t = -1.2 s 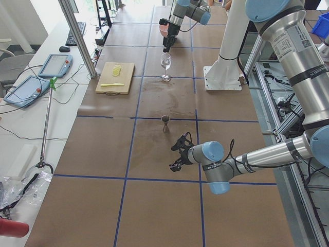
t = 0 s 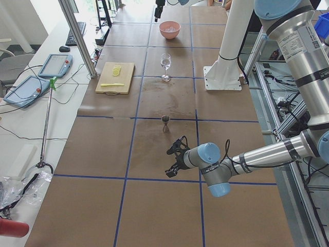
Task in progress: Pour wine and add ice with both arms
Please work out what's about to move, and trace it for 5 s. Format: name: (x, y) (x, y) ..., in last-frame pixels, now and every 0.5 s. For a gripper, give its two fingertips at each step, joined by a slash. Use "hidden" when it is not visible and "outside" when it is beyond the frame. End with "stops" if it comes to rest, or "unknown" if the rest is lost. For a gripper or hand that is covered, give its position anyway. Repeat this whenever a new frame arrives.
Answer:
robot's left gripper: (168, 171)/(177, 159) (152, 174)/(161, 161) (144, 162)/(153, 148) (129, 163)/(139, 147) (149, 180)/(156, 162) (149, 180)/(157, 163) (150, 180)/(158, 163) (156, 176)/(160, 158) (157, 176)/(161, 157) (156, 179)/(160, 161) (157, 179)/(162, 161)
robot's right gripper: (156, 25)/(160, 22) (156, 11)/(156, 7) (157, 7)/(156, 2) (159, 7)/(158, 3) (160, 8)/(159, 5) stops

